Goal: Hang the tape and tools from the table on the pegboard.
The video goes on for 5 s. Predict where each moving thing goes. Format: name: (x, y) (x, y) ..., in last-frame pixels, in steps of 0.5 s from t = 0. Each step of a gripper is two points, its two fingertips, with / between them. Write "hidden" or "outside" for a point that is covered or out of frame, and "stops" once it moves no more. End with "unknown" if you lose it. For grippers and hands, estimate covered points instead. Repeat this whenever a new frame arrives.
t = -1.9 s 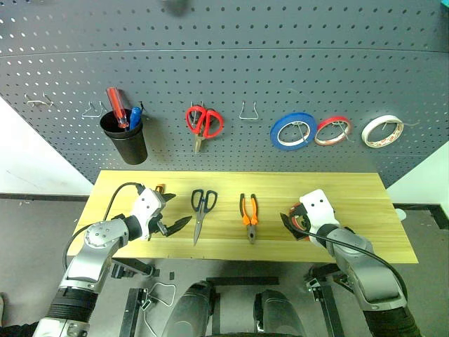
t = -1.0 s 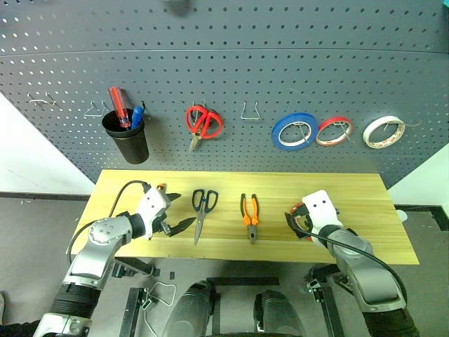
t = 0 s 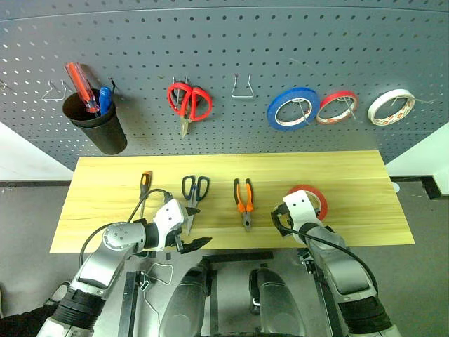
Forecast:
left gripper: (201, 211)/(213, 238) (199, 211)/(210, 239) (199, 211)/(211, 238) (199, 211)/(212, 238) (198, 210)/(211, 238) (197, 210)/(210, 237) (194, 185)/(212, 211) (192, 192)/(208, 219) (189, 197)/(205, 224) (185, 203)/(202, 230) (185, 204)/(202, 232)
right gripper: (272, 213)/(301, 204) (270, 211)/(301, 203) (273, 212)/(304, 204) (277, 213)/(306, 205) (276, 215)/(306, 206) (279, 215)/(301, 208) (282, 210)/(291, 207) (284, 208)/(291, 205) stops

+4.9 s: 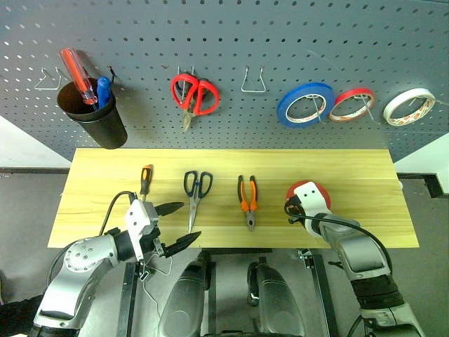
large red tape roll: (309, 201) (309, 201) (309, 201) (318, 207) (333, 211) (364, 196) (378, 158) (359, 125) (344, 122) (342, 122) (341, 124)
left gripper: (184, 204)/(202, 232) (185, 204)/(202, 233) (187, 204)/(203, 233) (187, 204)/(203, 234) (187, 204)/(202, 235) (188, 203)/(203, 234) (190, 203)/(204, 233) (191, 204)/(205, 234) (191, 198)/(206, 228) (196, 181)/(213, 213) (215, 164)/(232, 198)
right gripper: (287, 207)/(295, 204) (287, 207)/(295, 204) (288, 207)/(295, 204) (296, 211)/(304, 208) (310, 214)/(319, 211) (333, 201)/(345, 199) (340, 167)/(355, 164) (323, 137)/(338, 133) (311, 133)/(326, 129) stops

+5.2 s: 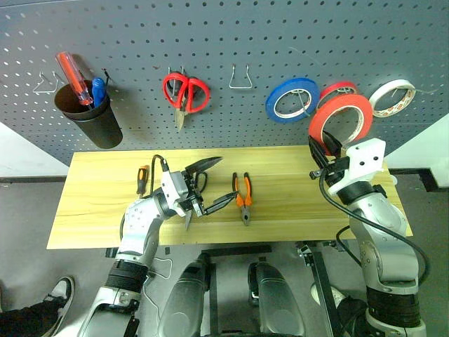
large red tape roll: (340, 124) (345, 119) (349, 114) (342, 105) (338, 104) (337, 103) (337, 103) (335, 98) (339, 93) (340, 91) (341, 89)
left gripper: (223, 157)/(239, 192) (228, 150)/(246, 185) (230, 146)/(248, 181) (229, 144)/(249, 178) (214, 154)/(235, 185) (190, 178)/(211, 203) (185, 189)/(207, 212) (169, 203)/(191, 225) (166, 209)/(189, 231) stops
right gripper: (309, 135)/(323, 131) (314, 130)/(327, 126) (318, 124)/(330, 120) (309, 127)/(331, 120) (288, 162)/(322, 153) (262, 194)/(296, 186) (250, 192)/(286, 185) (213, 190)/(249, 184) (208, 184)/(244, 179) (213, 187)/(248, 182) (219, 190)/(252, 185)

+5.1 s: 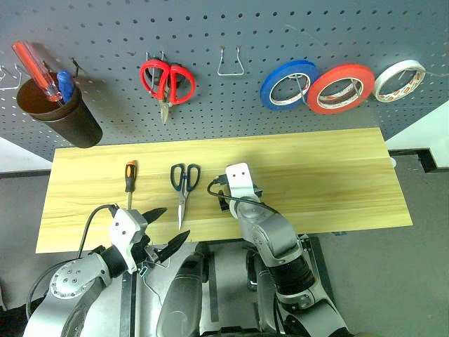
large red tape roll: (341, 88) (343, 88) (344, 88) (345, 88) (344, 90) (342, 95) (339, 100) (337, 102) stops
orange and black pliers: hidden (239, 192) (239, 192) (242, 186) (248, 159) (254, 100) (261, 41) (247, 20) (231, 10) (233, 16) (236, 23)
left gripper: (168, 209)/(190, 230) (166, 210)/(189, 232) (166, 206)/(190, 227) (169, 193)/(193, 218) (169, 180)/(194, 204) (164, 165)/(191, 188) (159, 150)/(189, 172) (164, 151)/(193, 173) stops
right gripper: (220, 190)/(253, 186) (224, 192)/(254, 187) (234, 192)/(247, 190) (234, 188)/(250, 183) (234, 161)/(257, 154) (236, 100)/(267, 92) (238, 40)/(277, 31) (225, 16)/(262, 11) (210, 6)/(242, 3) (212, 9)/(244, 6) (216, 17)/(248, 14)

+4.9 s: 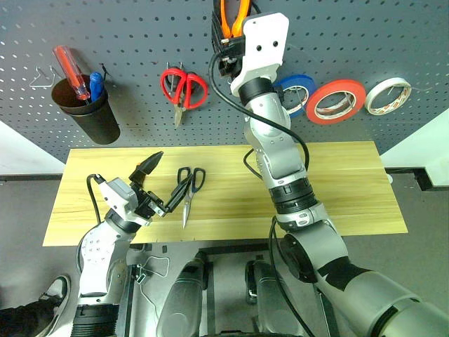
orange and black pliers: (235, 20) (241, 36) (244, 56) (242, 64) (241, 66) (246, 67) (249, 67) stops
left gripper: (163, 152)/(193, 173) (162, 149)/(192, 173) (163, 147)/(192, 171) (161, 160)/(190, 181) (158, 175)/(187, 196) (142, 177)/(172, 188) (146, 191)/(184, 190) (162, 192)/(196, 185) (167, 194)/(200, 190) (172, 196)/(203, 195) (191, 191)/(196, 192)
right gripper: (214, 13)/(247, 10) (223, 34)/(253, 29) (225, 60)/(255, 55) (223, 74)/(261, 65) (225, 95)/(263, 80) (232, 154)/(260, 128) (233, 205)/(251, 170) (235, 222)/(252, 184) (237, 223)/(254, 186) (238, 223)/(255, 186) (239, 222)/(257, 186)

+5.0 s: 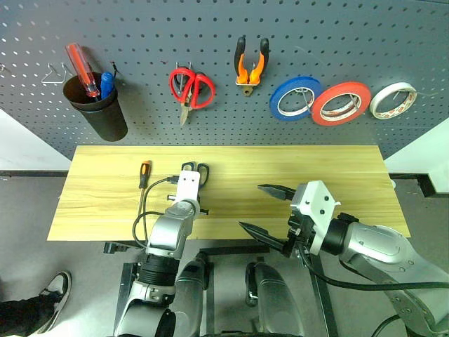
blue-handled scissors: (194, 185) (195, 186) (200, 189) (207, 175) (214, 153) (205, 134) (191, 116) (191, 111) stops
left gripper: (191, 191)/(196, 192) (192, 192)/(196, 193) (195, 194)/(200, 196) (200, 181)/(205, 183) (204, 161)/(210, 164) (196, 143)/(203, 146) (182, 128)/(191, 131) (182, 123)/(190, 126) (179, 120)/(186, 123) (160, 147)/(179, 148) (129, 191)/(166, 190)
right gripper: (239, 222)/(257, 186) (239, 222)/(257, 185) (246, 223)/(264, 187) (261, 218)/(281, 181) (270, 207)/(294, 169) (264, 206)/(289, 166) (266, 203)/(291, 162) (267, 204)/(292, 164) (268, 204)/(294, 166) (268, 206)/(294, 168) (268, 208)/(294, 171)

